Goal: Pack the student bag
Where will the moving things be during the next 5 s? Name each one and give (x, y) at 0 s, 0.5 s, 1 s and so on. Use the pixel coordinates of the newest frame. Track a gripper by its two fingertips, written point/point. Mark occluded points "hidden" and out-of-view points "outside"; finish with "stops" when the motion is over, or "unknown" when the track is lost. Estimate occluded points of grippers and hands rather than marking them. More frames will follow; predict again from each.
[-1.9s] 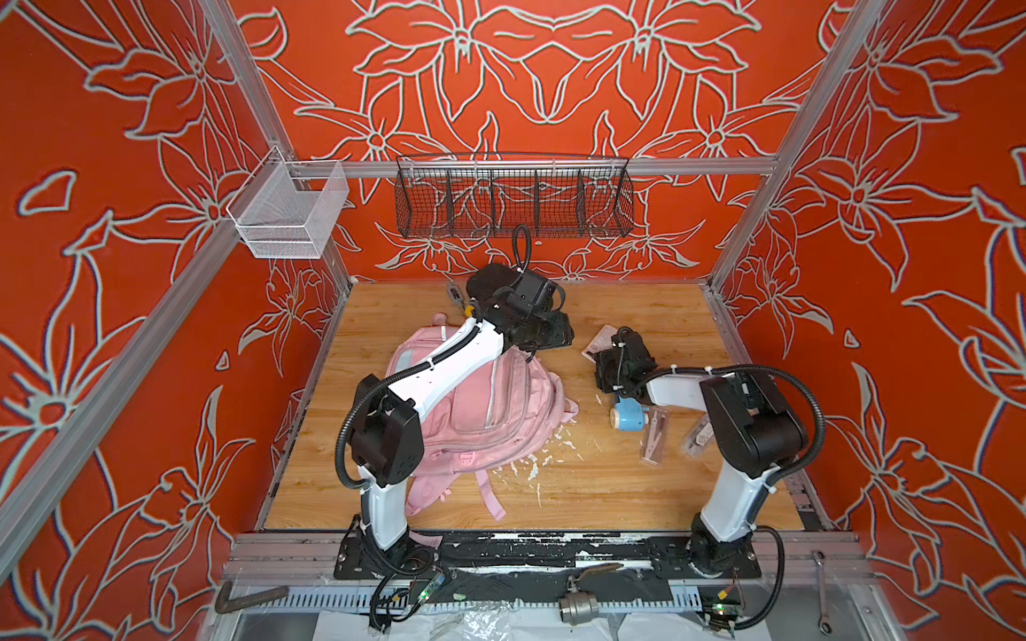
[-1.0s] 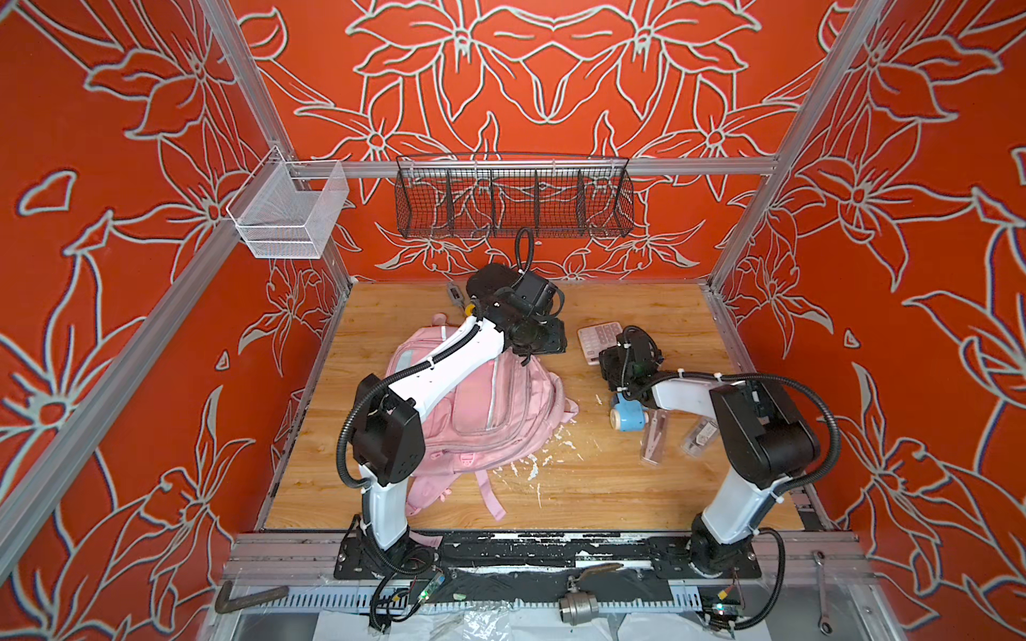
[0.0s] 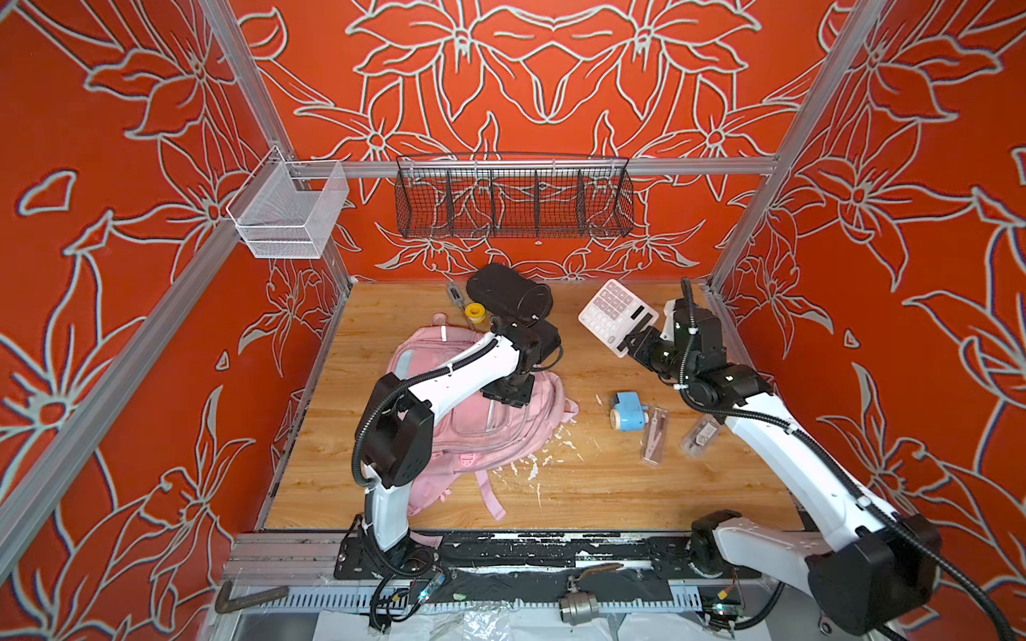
pink calculator: (617, 316) (603, 327) (556, 348) (516, 373) hidden hidden hidden hidden hidden hidden hidden
blue pencil sharpener: (627, 413) (627, 413) (627, 413) (627, 413) (627, 413) (627, 413) (627, 413) (627, 413) (626, 413) (623, 398) (605, 378)
robot's left gripper: (494, 397)/(510, 402) (495, 380)/(495, 380) (481, 371)/(481, 371) (485, 367)/(485, 367) (485, 367)/(486, 367) (495, 373)/(495, 373) (514, 390)/(529, 390) (516, 389)/(538, 390) (508, 390)/(530, 392) (513, 393)/(536, 397) (514, 397)/(514, 397)
robot's right gripper: (627, 338)/(629, 340) (616, 347)/(619, 349) (574, 365)/(577, 366) (519, 385)/(522, 386) (501, 383)/(517, 390) (562, 365)/(589, 369) (624, 399)/(658, 402) (613, 402)/(644, 403) (613, 403)/(635, 403) (612, 377)/(635, 379) (602, 359)/(622, 366)

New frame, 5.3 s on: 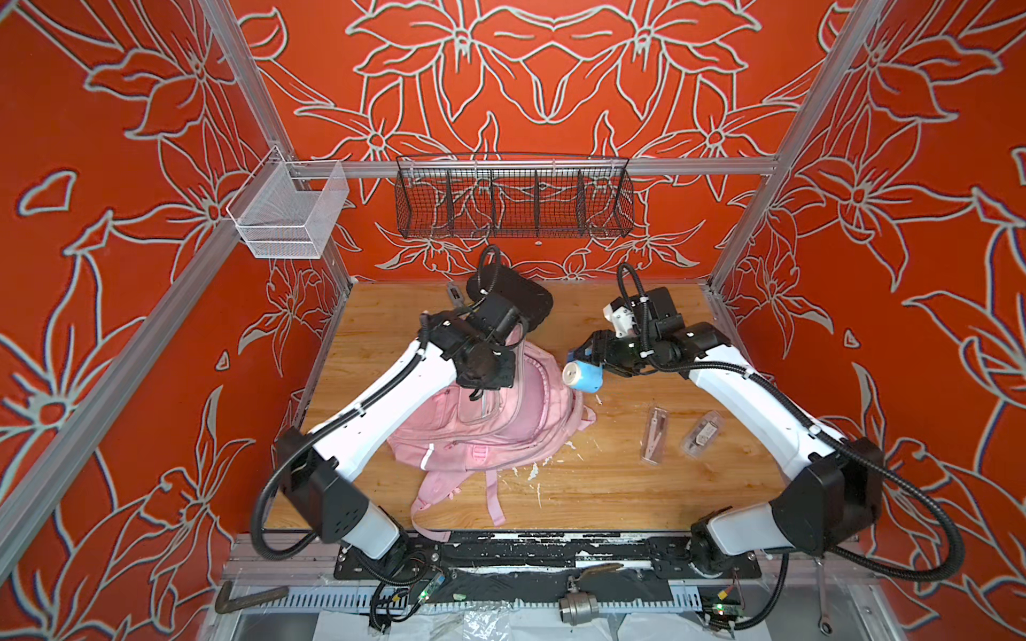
blue pencil sharpener: (583, 375) (560, 385) (537, 395) (519, 402) hidden hidden hidden hidden hidden hidden hidden
robot's left gripper: (500, 379)/(501, 379) (497, 380)/(498, 380) (498, 379)/(498, 379) (498, 379)/(499, 379) (501, 382)/(503, 382) (486, 373)/(505, 390) (453, 406)/(459, 435) (438, 426)/(439, 455) (450, 419)/(454, 446) (460, 424)/(465, 449) (473, 422)/(473, 422)
robot's right gripper: (575, 356)/(593, 363) (512, 371)/(531, 378) (493, 379)/(513, 385) (505, 389)/(525, 393) (532, 368)/(565, 369) (587, 374)/(623, 367) (555, 401)/(577, 403) (575, 386)/(575, 386) (573, 370)/(574, 370) (574, 370)/(574, 370) (575, 351)/(585, 351)

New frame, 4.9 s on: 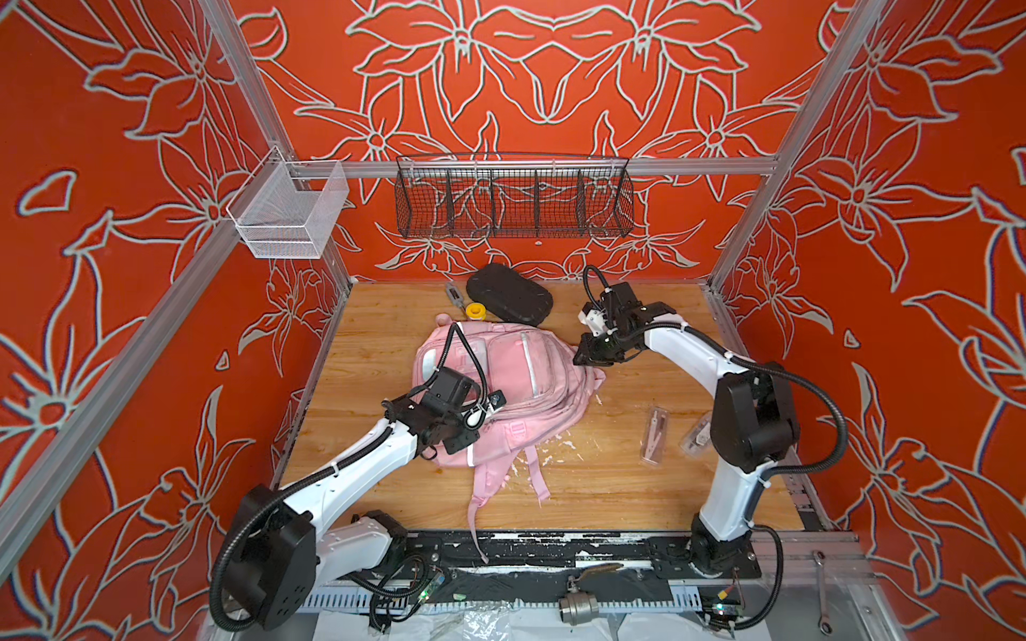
pink backpack: (502, 394) (510, 403) (525, 405) (539, 405) (545, 404) (545, 404) (545, 406) (542, 407) (539, 407) (532, 411) (519, 416)
robot's left gripper: (471, 424)/(471, 425) (484, 427)/(485, 427) (517, 435)/(518, 435) (554, 423)/(554, 423) (560, 422)/(560, 422) (561, 421)/(562, 421) (557, 425)/(558, 425) (551, 428)/(552, 428) (550, 428)/(550, 428) (534, 429)/(534, 429) (513, 436)/(513, 437)
robot's right gripper: (574, 362)/(580, 362) (585, 345)/(599, 340) (566, 412)/(574, 403) (567, 419)/(574, 412) (573, 410)/(581, 403) (575, 406)/(579, 402) (580, 405)/(580, 405) (569, 413)/(573, 409) (569, 410)/(571, 408) (582, 397)/(584, 396) (596, 385)/(598, 384)

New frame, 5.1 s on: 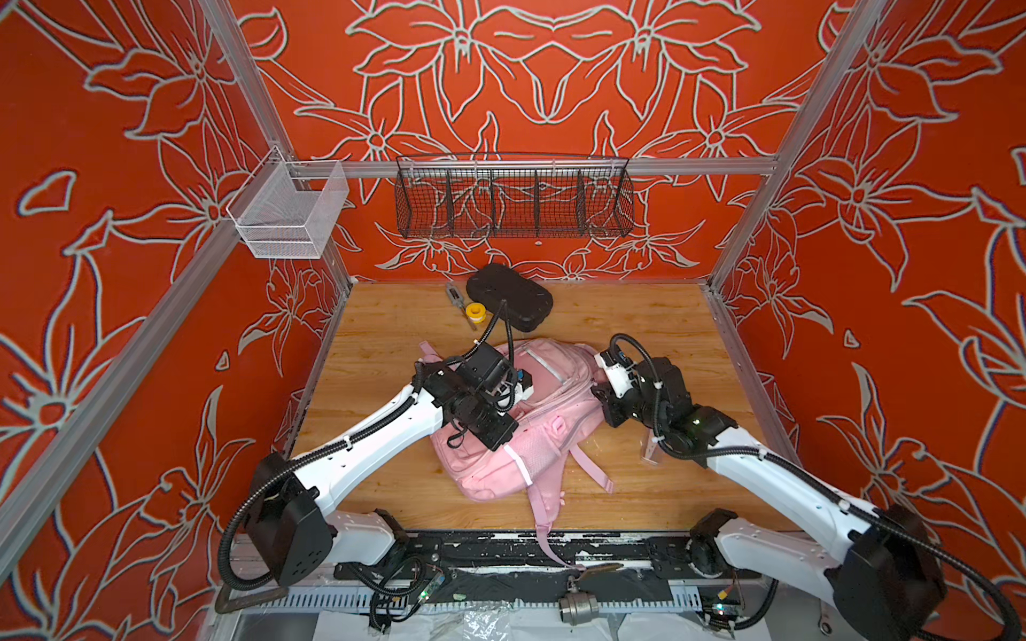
pink backpack: (516, 417) (510, 417) (492, 404) (477, 392) (474, 386) (473, 383) (473, 383) (468, 388) (456, 391) (448, 396) (444, 399)
robot's left gripper: (510, 437)/(510, 438) (497, 435)/(497, 435) (459, 420)/(459, 421) (426, 403)/(440, 407) (440, 400)/(460, 386) (478, 415)/(486, 395) (490, 401)/(490, 400) (454, 406)/(455, 405) (425, 411)/(425, 410) (416, 415)/(417, 414) (394, 419)/(407, 402)
robot's right gripper: (592, 389)/(594, 388) (590, 399)/(591, 398) (552, 420)/(553, 419) (514, 409)/(515, 407) (505, 410)/(506, 409) (504, 413)/(505, 412) (507, 415)/(508, 413) (529, 392)/(530, 391) (513, 384)/(513, 383) (521, 382)/(521, 381) (508, 399)/(508, 398)

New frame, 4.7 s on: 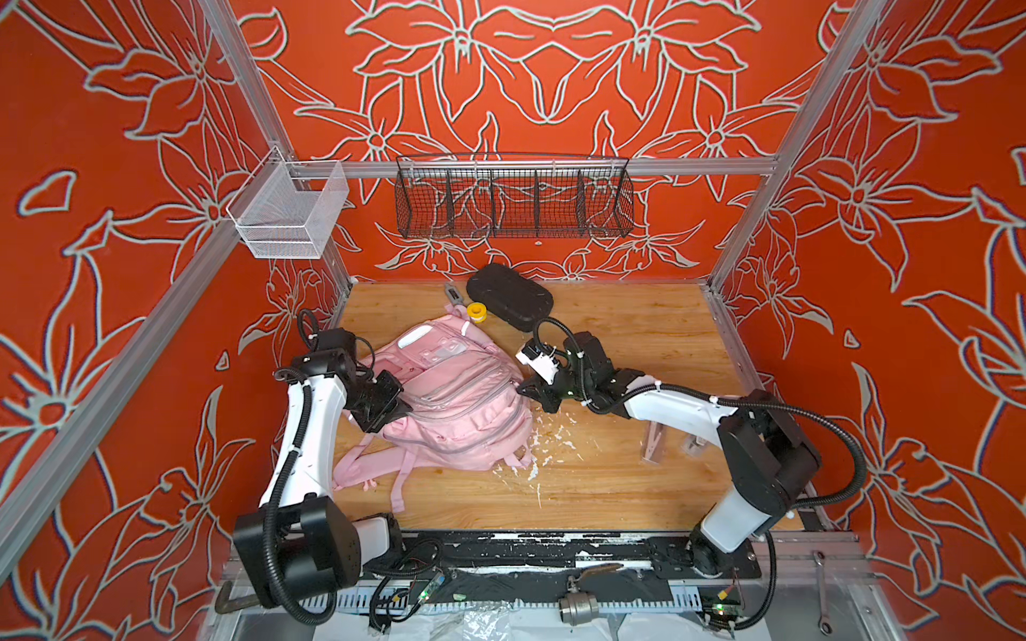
robot's left gripper: (408, 411)/(409, 410) (401, 423)/(413, 403) (458, 431)/(464, 411) (480, 419)/(484, 401) (473, 430)/(475, 413) (464, 421)/(464, 421) (450, 428)/(450, 428) (449, 431)/(449, 430) (449, 432)/(449, 432) (449, 431)/(449, 430) (448, 411)/(461, 393)
robot's right gripper: (518, 389)/(519, 387) (504, 402)/(505, 401) (504, 404)/(504, 403) (503, 404)/(504, 402) (501, 408)/(502, 406) (501, 411)/(502, 409) (512, 393)/(513, 392) (508, 375)/(509, 374) (507, 368)/(508, 367) (504, 364)/(505, 363) (521, 356)/(532, 345)

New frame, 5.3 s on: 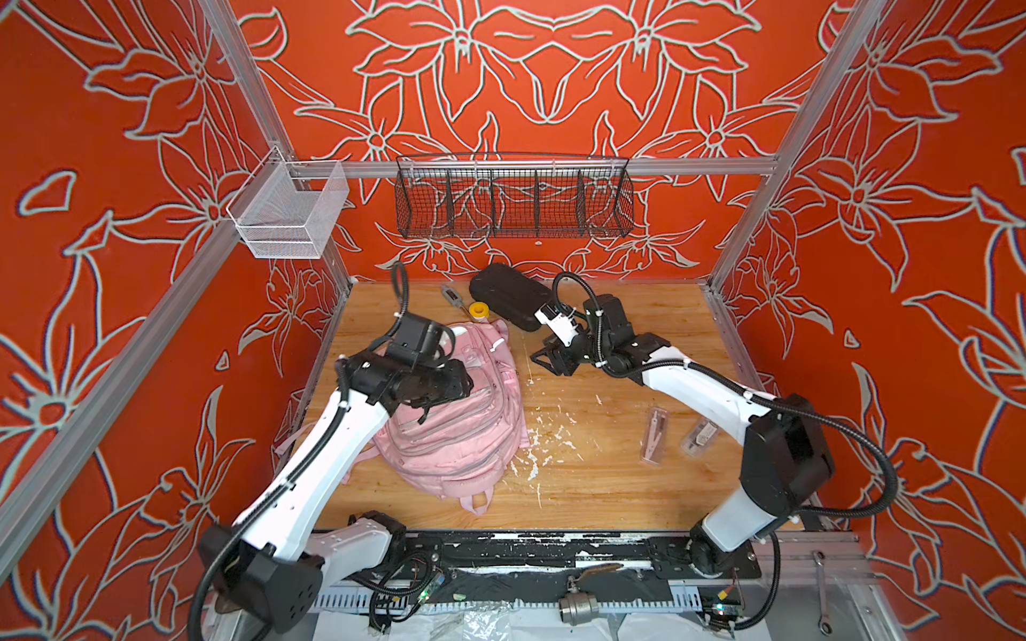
robot's left gripper: (453, 389)/(473, 384) (456, 401)/(472, 418) (467, 410)/(468, 410) (457, 409)/(457, 409) (457, 411)/(457, 412) (453, 411)/(453, 412) (453, 412)/(453, 413) (456, 412)/(456, 413) (474, 414)/(475, 414) (455, 403)/(476, 424) (453, 420)/(471, 444)
robot's right gripper: (531, 358)/(542, 345) (545, 371)/(558, 355) (530, 375)/(538, 360) (496, 379)/(496, 362) (483, 395)/(481, 378) (484, 400)/(482, 390) (483, 398)/(482, 393) (489, 398)/(489, 397) (499, 408)/(499, 406) (514, 398)/(514, 397) (517, 394)/(518, 393)

